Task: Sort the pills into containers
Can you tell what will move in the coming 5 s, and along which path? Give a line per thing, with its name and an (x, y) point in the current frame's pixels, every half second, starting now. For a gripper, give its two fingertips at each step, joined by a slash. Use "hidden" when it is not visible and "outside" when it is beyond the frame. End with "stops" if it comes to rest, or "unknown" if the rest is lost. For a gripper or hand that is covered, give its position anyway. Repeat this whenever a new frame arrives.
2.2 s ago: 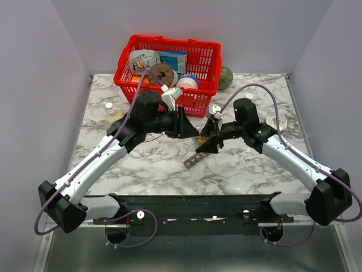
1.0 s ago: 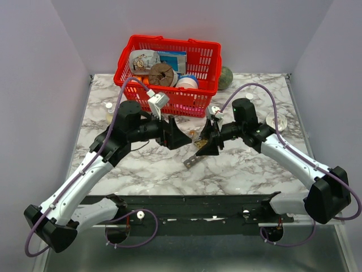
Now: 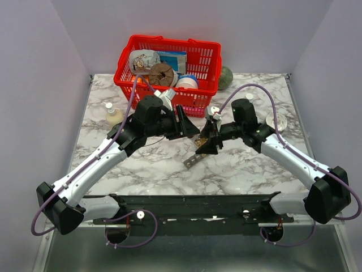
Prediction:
small clear bottle of amber pills: (200, 139) (200, 140) (200, 141) (202, 148) (201, 141) (199, 130) (198, 131) (197, 131) (197, 131) (197, 145) (194, 153)
robot's left gripper: (191, 133)/(200, 131) (193, 134)/(199, 134) (194, 133)/(201, 133) (199, 137)/(203, 142) (197, 139)/(203, 152) (179, 136)/(188, 146) (181, 126)/(193, 120) (187, 127)/(196, 123) (188, 128)/(194, 126) (189, 134)/(194, 136) (188, 148)/(189, 157)
robot's right gripper: (195, 151)/(194, 141) (196, 152)/(195, 142) (196, 153)/(195, 143) (200, 159)/(195, 152) (200, 156)/(194, 147) (197, 145)/(194, 133) (199, 139)/(200, 126) (199, 138)/(200, 124) (198, 138)/(200, 125) (197, 149)/(198, 136) (195, 171)/(190, 163)

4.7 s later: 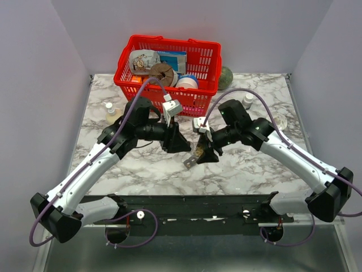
small clear bottle of amber pills: (197, 150) (192, 154) (192, 149) (192, 140) (192, 133) (192, 131) (192, 138) (190, 150) (185, 158) stops
robot's left gripper: (189, 143)/(191, 149) (189, 145)/(189, 158) (175, 129)/(185, 145) (175, 132)/(188, 126) (180, 133)/(191, 126) (183, 130)/(190, 126) (184, 133)/(190, 131) (182, 150)/(184, 156) (182, 152)/(182, 161) (188, 143)/(185, 166) (183, 139)/(186, 160)
robot's right gripper: (196, 162)/(195, 150) (195, 171)/(189, 164) (193, 163)/(189, 153) (193, 143)/(194, 130) (192, 137)/(194, 124) (192, 136)/(194, 123) (192, 142)/(193, 129) (190, 168)/(187, 158) (188, 173)/(182, 166) (188, 174)/(181, 167) (188, 172)/(181, 162)

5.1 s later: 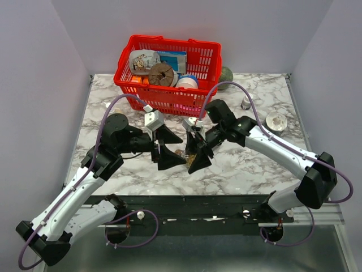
small clear bottle of amber pills: (186, 157) (186, 157) (184, 157) (177, 155) (167, 150) (193, 142) (225, 136) (232, 136) stops
robot's left gripper: (183, 142)/(187, 160) (178, 148)/(185, 160) (178, 152)/(182, 158) (173, 152)/(177, 157) (154, 144)/(161, 146) (186, 136)/(193, 140) (230, 126)/(236, 130) (227, 132)/(233, 136) (227, 131)/(237, 138) (222, 126)/(236, 135) (178, 129)/(193, 141)
robot's right gripper: (188, 172)/(182, 162) (187, 171)/(182, 161) (186, 170)/(181, 160) (184, 168)/(180, 151) (200, 145)/(204, 128) (227, 123)/(238, 108) (267, 99)/(288, 95) (266, 101)/(286, 97) (264, 102)/(283, 97) (258, 107)/(276, 99) (236, 129)/(243, 113)

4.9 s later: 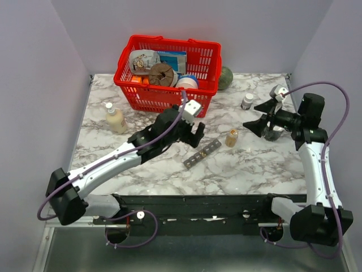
robot's left gripper: (187, 122)/(203, 134) (179, 152)/(190, 164) (178, 156)/(190, 168) (161, 147)/(174, 149) (179, 141)/(182, 140) (186, 137)/(188, 137) (193, 141)/(194, 140) (198, 144)/(199, 144) (203, 150)/(203, 150) (203, 150)/(204, 150) (203, 144)/(204, 144)
robot's right gripper: (244, 123)/(254, 108) (212, 144)/(212, 138) (200, 137)/(200, 136) (198, 145)/(199, 135) (214, 153)/(209, 141) (216, 153)/(209, 142) (216, 150)/(211, 142) stops

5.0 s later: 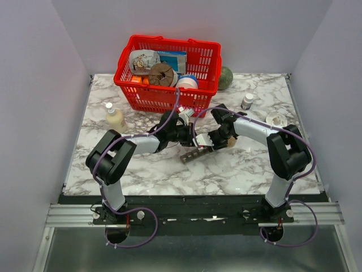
robot's left gripper: (203, 144)/(204, 144) (202, 149)/(202, 149) (198, 141)/(200, 141) (170, 137)/(175, 137) (175, 152)/(183, 157) (177, 152)/(186, 160) (183, 152)/(190, 162) (185, 154)/(191, 163) stops
robot's right gripper: (214, 149)/(211, 143) (214, 149)/(211, 143) (215, 152)/(209, 138) (203, 145)/(201, 139) (199, 154)/(197, 150) (201, 147)/(201, 145) (199, 149)/(199, 148) (200, 147)/(200, 147) (201, 147)/(201, 146) (202, 151)/(202, 150) (202, 147)/(202, 147)

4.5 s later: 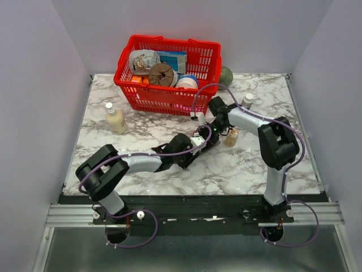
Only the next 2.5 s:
robot's left gripper: (187, 155)/(192, 162) (187, 155)/(192, 162) (187, 155)/(192, 161) (187, 154)/(192, 160) (181, 142)/(194, 155) (148, 118)/(167, 128)
robot's right gripper: (202, 151)/(202, 150) (202, 147)/(202, 147) (203, 153)/(203, 153) (202, 149)/(203, 148) (212, 150)/(214, 143) (242, 116)/(257, 101)

